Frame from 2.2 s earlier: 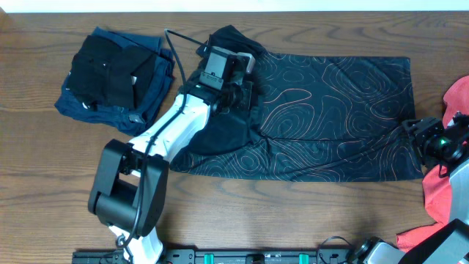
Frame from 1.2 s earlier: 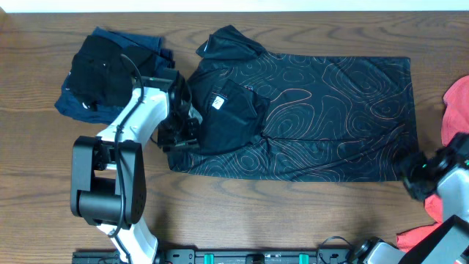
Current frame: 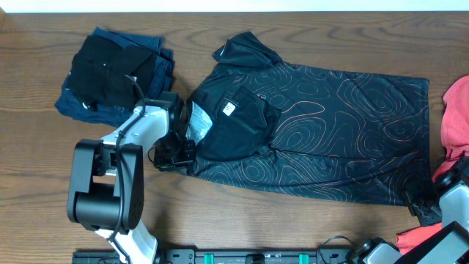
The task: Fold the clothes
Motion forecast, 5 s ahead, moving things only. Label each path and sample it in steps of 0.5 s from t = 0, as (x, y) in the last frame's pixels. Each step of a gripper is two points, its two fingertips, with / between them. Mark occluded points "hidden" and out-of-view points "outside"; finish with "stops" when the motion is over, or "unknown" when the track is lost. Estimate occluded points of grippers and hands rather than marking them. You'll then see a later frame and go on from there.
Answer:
black shirt with contour-line pattern: (311, 131) (311, 131) (311, 131) (288, 138) (278, 142) stops
robot's left gripper: (186, 174)/(187, 174) (172, 180)/(175, 180) (180, 166)/(184, 165) (155, 188)/(156, 188) (146, 198)/(162, 189) (155, 111)/(177, 106) (198, 76)/(218, 77) (185, 52)/(205, 54) (184, 59)/(203, 60) (198, 62)/(199, 62) (197, 51)/(198, 51)
robot's right gripper: (412, 206)/(412, 206) (411, 208)/(411, 208) (412, 206)/(412, 207) (412, 206)/(413, 207) (413, 174)/(416, 181) (410, 81)/(420, 90) (381, 94)/(392, 105) (368, 108)/(378, 119) (365, 109)/(373, 120) stops

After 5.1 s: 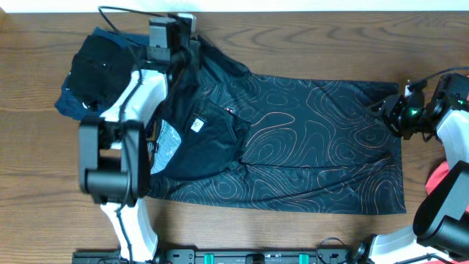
robot's left gripper: (195, 46)/(196, 46) (191, 86)/(195, 87) (180, 58)/(209, 62) (187, 73)/(208, 76) (193, 79)/(202, 80) (198, 73)/(199, 73) (196, 48)/(197, 48) (182, 51)/(198, 52) (182, 59)/(200, 59) (199, 63)/(202, 63) (200, 43)/(201, 43)

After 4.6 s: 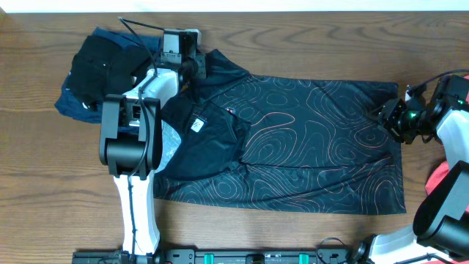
black shirt with contour-line pattern: (278, 142) (279, 144) (279, 145) (279, 147) (279, 147) (279, 147) (279, 150) (279, 156) (279, 160) (279, 163) (279, 165)
robot's left gripper: (201, 62)/(202, 62) (200, 42)/(201, 42) (208, 60)/(208, 60) (211, 80)/(211, 80) (211, 79)/(212, 79) (211, 78)/(212, 78) (211, 80)/(212, 80) (198, 108)/(198, 108) (193, 131)/(194, 131) (184, 139)/(185, 139) (178, 142)/(178, 142)
robot's right gripper: (367, 115)/(377, 125) (369, 110)/(379, 120) (377, 102)/(389, 112) (392, 78)/(405, 87) (387, 80)/(401, 91) (386, 85)/(390, 88) (399, 89)/(399, 89) (400, 106)/(400, 106) (413, 125)/(413, 125) (412, 133)/(412, 133) (412, 152)/(412, 152)

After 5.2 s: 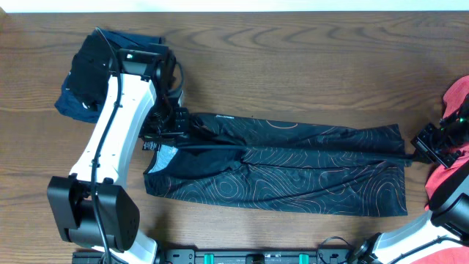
robot's left gripper: (175, 144)/(176, 144) (169, 156)/(170, 156) (161, 156)/(171, 157) (177, 160)/(195, 159) (195, 169)/(196, 168) (181, 161)/(182, 160) (169, 174)/(182, 171) (167, 165)/(188, 161) (184, 174)/(186, 173) (178, 173)/(178, 173) (171, 144)/(182, 142)
robot's right gripper: (412, 159)/(412, 159) (416, 169)/(416, 169) (414, 170)/(426, 180) (394, 143)/(403, 153) (386, 134)/(394, 143) stops

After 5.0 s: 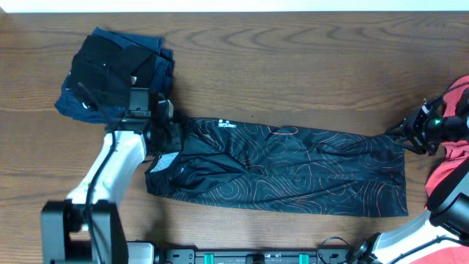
robot's left gripper: (171, 143)/(183, 141) (184, 144)/(187, 143) (181, 157)/(182, 157) (168, 150)/(169, 150) (166, 148)/(168, 148) (166, 148)/(168, 148) (163, 148)/(172, 147) (166, 151)/(177, 149) (175, 148)/(187, 146) (187, 149)/(188, 149) (168, 147)/(180, 145)
robot's right gripper: (386, 131)/(394, 141) (386, 131)/(394, 141) (386, 132)/(394, 142) (394, 126)/(403, 136) (395, 138)/(403, 145) (395, 156)/(398, 159) (400, 148)/(409, 158) (397, 155)/(397, 155) (405, 149)/(405, 149) (406, 147)/(406, 147) (401, 135)/(409, 145)

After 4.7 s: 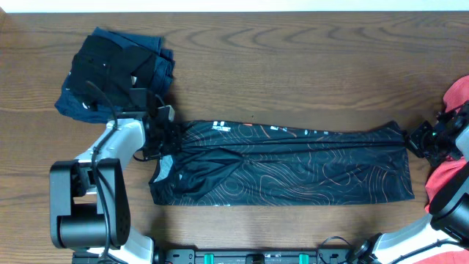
robot's left gripper: (177, 148)/(178, 148) (166, 153)/(184, 148) (169, 149)/(190, 144) (181, 171)/(202, 168) (182, 179)/(202, 176) (183, 177)/(200, 175) (190, 173)/(192, 173) (188, 172)/(189, 171) (176, 186)/(177, 186) (168, 182)/(178, 181) (171, 174)/(186, 172)
robot's right gripper: (406, 144)/(406, 144) (398, 137)/(408, 149) (389, 161)/(397, 172) (385, 162)/(388, 168) (400, 171)/(400, 171) (404, 175)/(404, 175) (405, 173)/(405, 173) (405, 173)/(405, 173) (405, 172)/(405, 172) (403, 174)/(405, 177) (420, 149)/(426, 160)

